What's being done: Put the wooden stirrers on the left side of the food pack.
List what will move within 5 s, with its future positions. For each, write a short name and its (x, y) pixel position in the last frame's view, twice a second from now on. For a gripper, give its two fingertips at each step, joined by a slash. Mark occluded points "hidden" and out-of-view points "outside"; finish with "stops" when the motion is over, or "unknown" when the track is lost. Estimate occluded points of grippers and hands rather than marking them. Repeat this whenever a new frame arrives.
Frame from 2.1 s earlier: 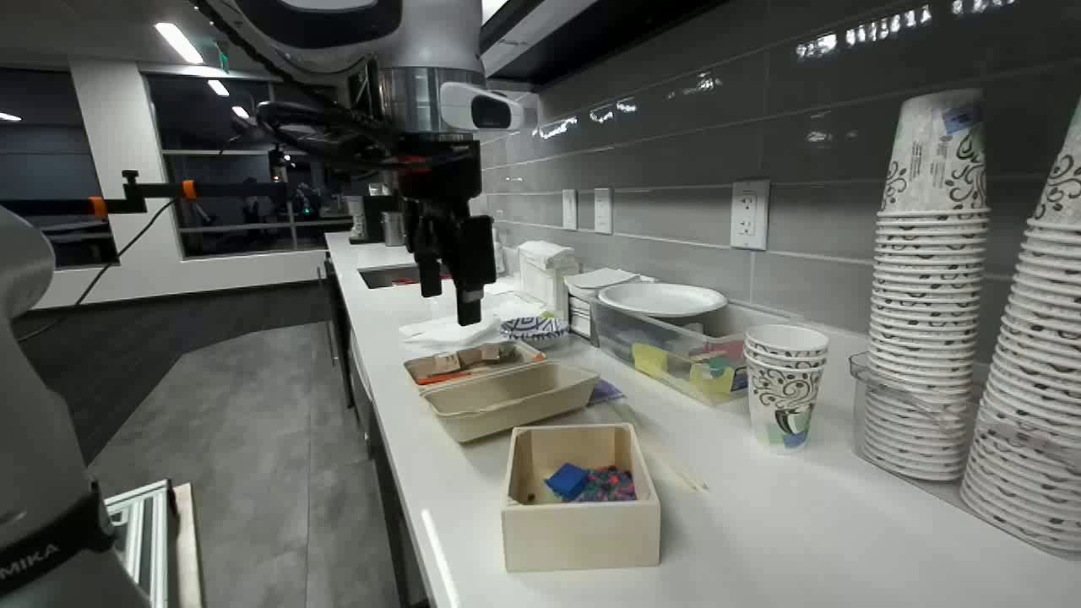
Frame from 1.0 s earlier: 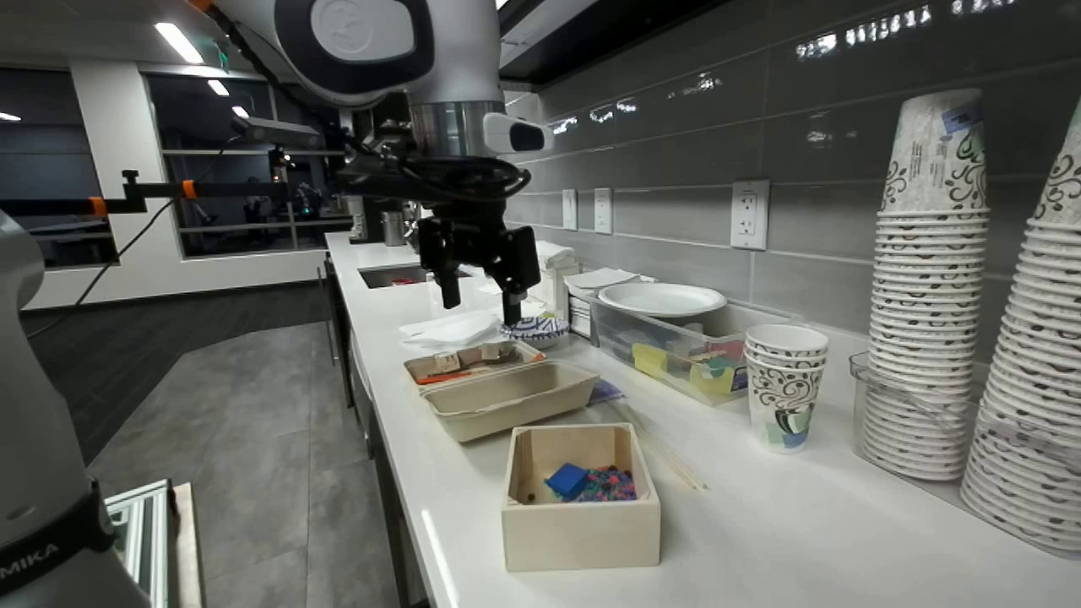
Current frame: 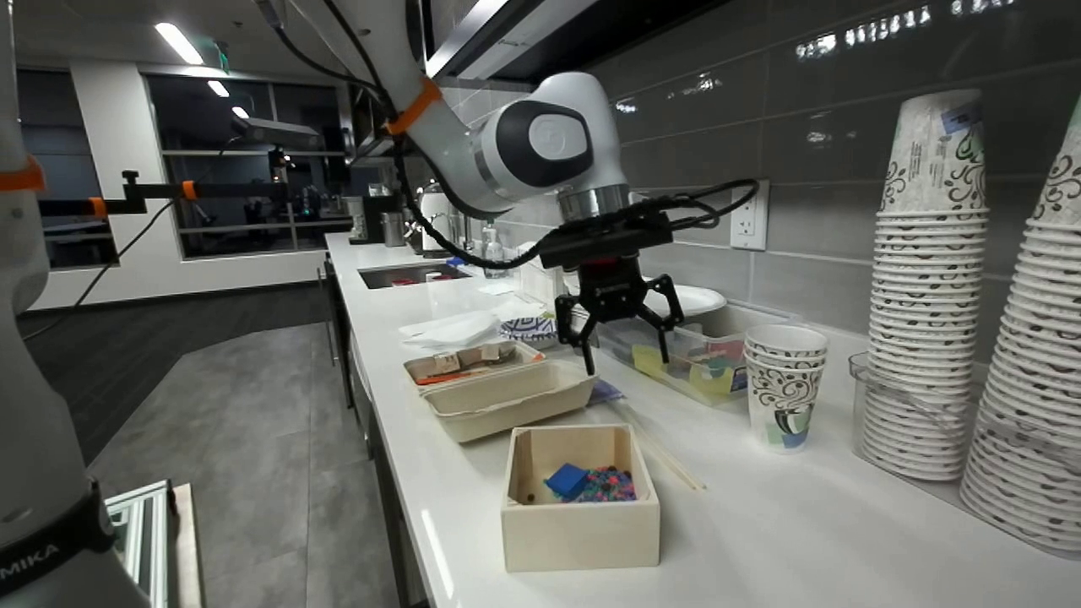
wooden stirrer: (655, 444) (655, 444) (655, 444) (655, 444) (656, 444) (664, 443) (673, 443) (673, 443) (674, 444) (676, 438) (655, 408)
gripper: (663, 361)/(595, 373) (678, 391)/(609, 403) (649, 393)/(586, 400) (654, 400)/(594, 407) (657, 421)/(619, 428) (647, 419)/(639, 421) (646, 418)/(645, 418) (648, 419)/(645, 420) (650, 422)/(639, 425) (651, 418)/(647, 419) (655, 384)/(651, 385)

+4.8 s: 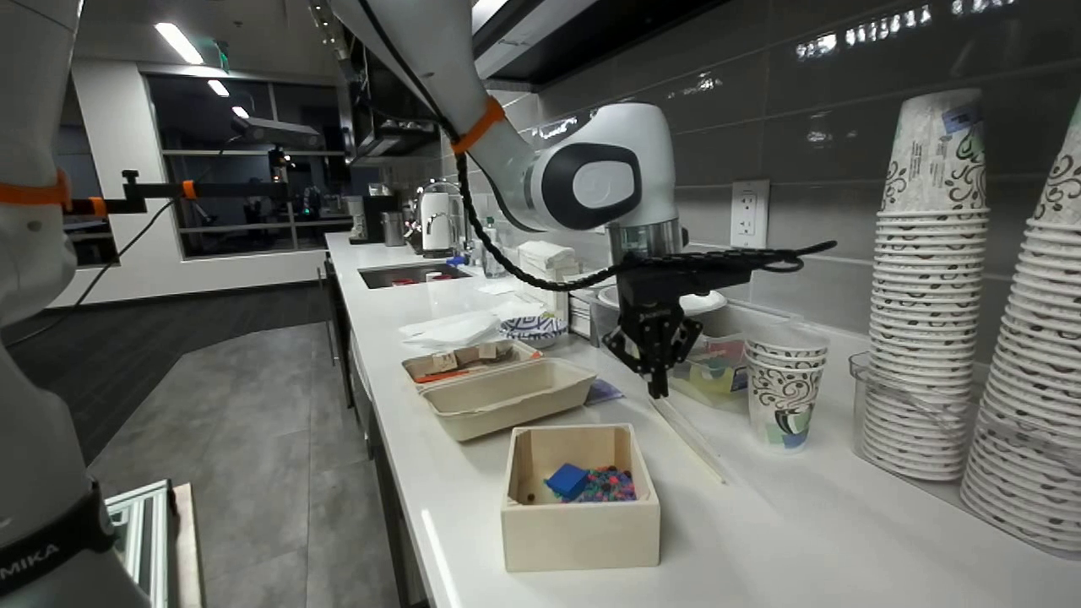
wooden stirrer: (681, 427) (616, 378) (512, 347) (406, 318) (414, 320) (440, 333) (457, 345) (465, 363) stops
gripper: (661, 395)/(657, 396) (606, 362)/(601, 362) (464, 316)/(460, 316) (423, 309)/(419, 308) (442, 310)/(439, 309) (464, 325)/(461, 324) (482, 334)/(479, 333) (496, 333)/(482, 330) (550, 287)/(513, 289) (602, 288)/(550, 297) (660, 315)/(599, 326)

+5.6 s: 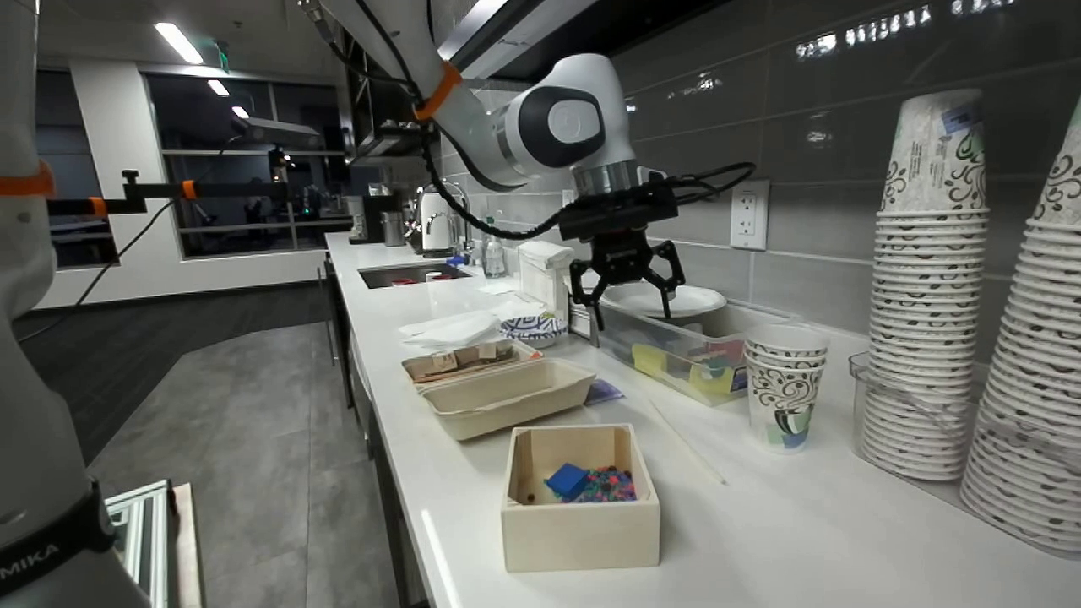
wooden stirrer: (684, 441) (684, 441) (684, 441) (684, 441) (684, 441) (684, 441) (681, 442) (689, 436) (685, 397) (614, 353) (503, 320)
gripper: (666, 318)/(605, 329) (688, 348)/(625, 357) (696, 371)/(631, 377) (685, 392)/(635, 394) (667, 409)/(628, 409) (671, 415)/(642, 415) (665, 417)/(660, 417) (670, 414)/(666, 415) (660, 382)/(656, 383) (614, 346)/(610, 346) (509, 313)/(505, 313)

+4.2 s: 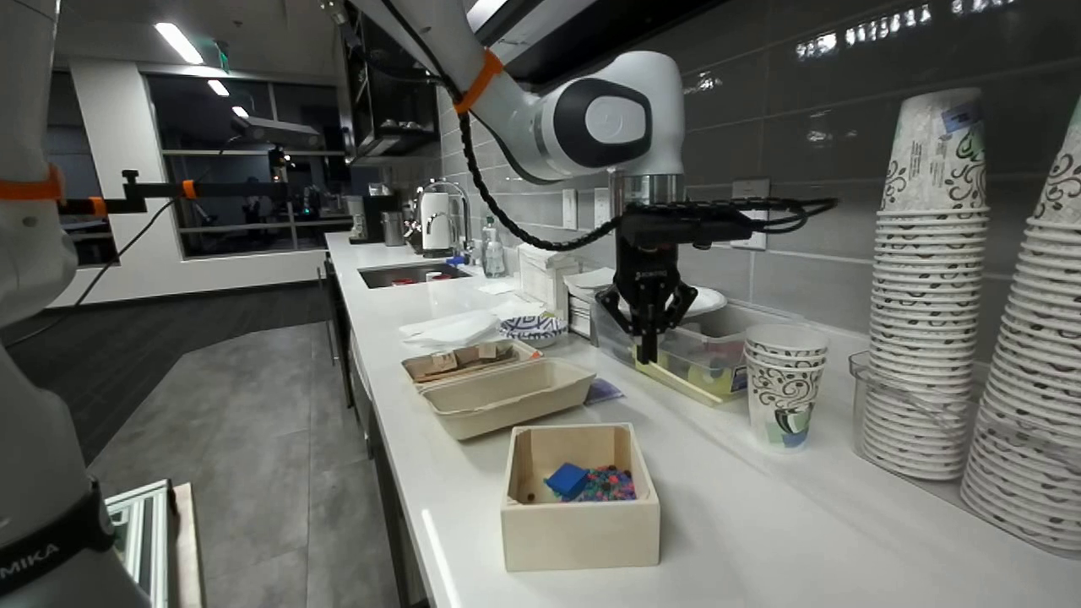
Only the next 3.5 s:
wooden stirrer: (677, 378) (571, 336) (458, 311) (448, 330) (459, 346) (468, 361) stops
gripper: (650, 364)/(646, 364) (573, 332)/(569, 332) (480, 307)/(477, 306) (471, 322)/(469, 321) (492, 341)/(490, 341) (494, 349)/(492, 349) (509, 336)/(487, 334) (543, 294)/(507, 294)

